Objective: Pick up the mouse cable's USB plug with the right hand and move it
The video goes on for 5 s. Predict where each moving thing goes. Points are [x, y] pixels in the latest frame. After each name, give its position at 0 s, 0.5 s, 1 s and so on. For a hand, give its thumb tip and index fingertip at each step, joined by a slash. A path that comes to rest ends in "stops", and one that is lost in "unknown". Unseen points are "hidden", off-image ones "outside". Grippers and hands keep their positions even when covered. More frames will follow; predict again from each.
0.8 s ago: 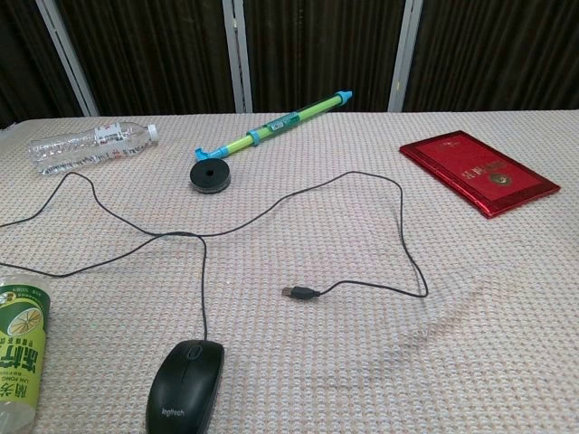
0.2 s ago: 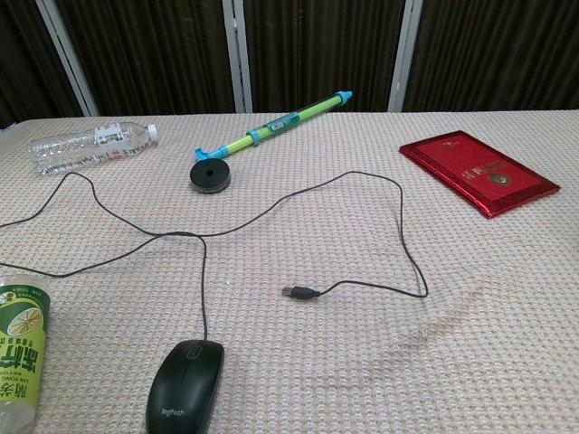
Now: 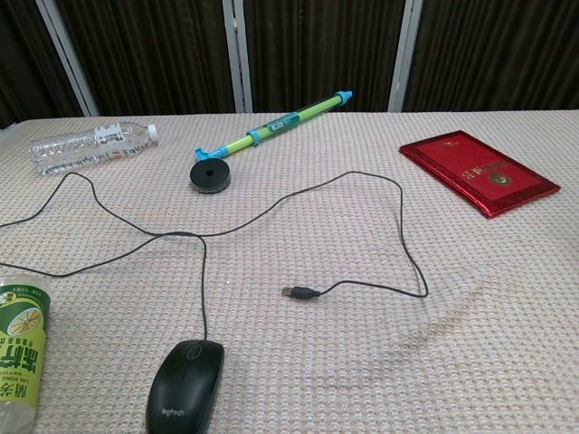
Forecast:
black USB plug: [300, 293] [300, 293] [300, 293] [300, 293] [300, 293] [300, 293] [300, 292] [300, 292] [301, 293] [300, 291] [287, 242]
right robot hand: outside [496, 228]/[449, 147] [423, 248]/[388, 180] [337, 270]/[318, 219] [311, 285]/[302, 244] [307, 301]/[305, 267] [300, 303]/[301, 274] [295, 299]/[299, 275] [295, 301]/[300, 281] [294, 300]/[300, 283] [279, 249]/[288, 236]

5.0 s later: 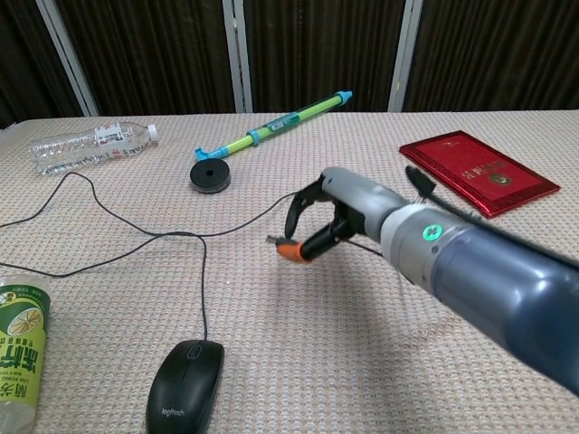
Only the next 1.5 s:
black USB plug: [287, 242] [313, 80] [365, 94] [406, 104]
right robot hand: [279, 249]/[288, 236] [306, 83]/[319, 78] [356, 94]/[369, 90] [396, 103]/[409, 99]

